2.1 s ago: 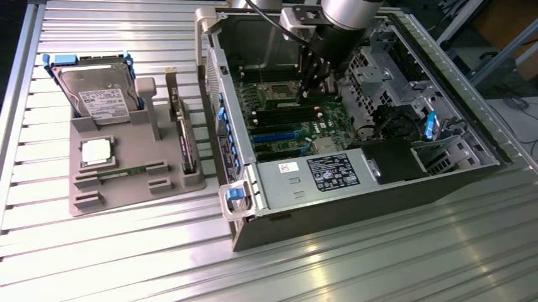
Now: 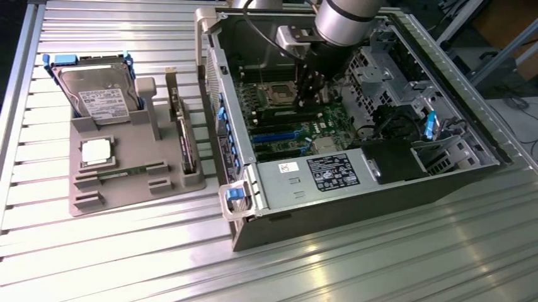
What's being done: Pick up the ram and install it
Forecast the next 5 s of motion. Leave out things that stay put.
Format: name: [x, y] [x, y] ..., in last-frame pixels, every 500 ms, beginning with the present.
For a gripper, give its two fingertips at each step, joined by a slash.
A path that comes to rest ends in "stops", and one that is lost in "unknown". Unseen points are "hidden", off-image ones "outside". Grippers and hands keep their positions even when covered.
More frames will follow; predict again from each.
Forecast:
gripper: [297, 101]/[298, 102] [296, 102]/[296, 103] [295, 103]/[295, 104] [294, 104]/[294, 105] [294, 104]/[295, 105] [294, 105]/[294, 105] [293, 102]/[295, 108] [296, 94]/[298, 100] [306, 90]/[306, 90] [321, 88]/[321, 88] [343, 87]/[343, 87]

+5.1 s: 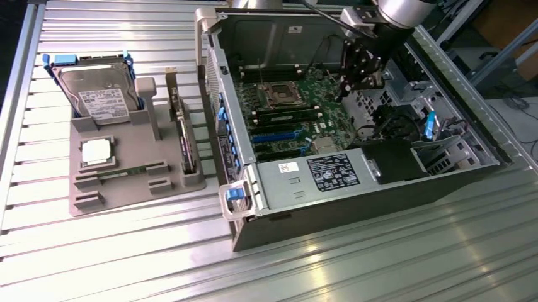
gripper: [344, 86]/[344, 86] [354, 72]/[354, 72] [358, 67]/[358, 67] [358, 67]/[358, 67] [358, 67]/[358, 67] [357, 67]/[357, 67] [335, 75]/[335, 75] [328, 83]/[328, 83] [323, 91]/[323, 91] [319, 97]/[319, 97] [317, 101]/[317, 101]

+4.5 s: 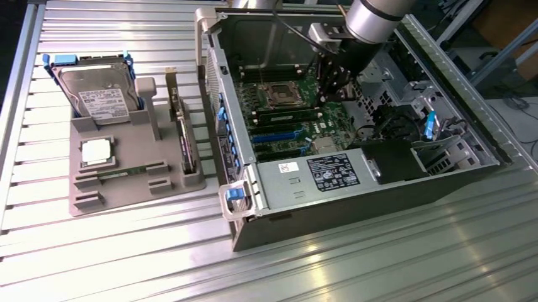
gripper: [319, 97]/[319, 97] [317, 101]/[317, 101] [319, 97]/[319, 97] [302, 98]/[302, 98] [280, 101]/[280, 101] [267, 107]/[267, 107] [268, 102]/[268, 103] [281, 100]/[281, 100] [306, 98]/[306, 98] [325, 97]/[325, 97] [336, 96]/[336, 96]

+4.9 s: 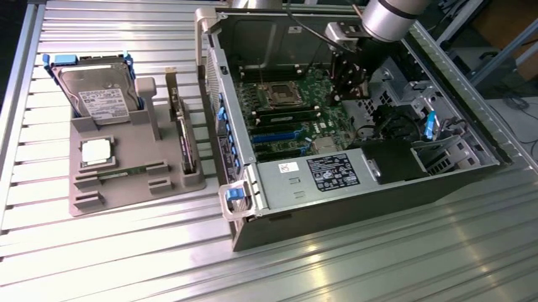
gripper: [334, 96]/[334, 96] [341, 93]/[341, 93] [351, 80]/[351, 80] [359, 67]/[359, 67] stops

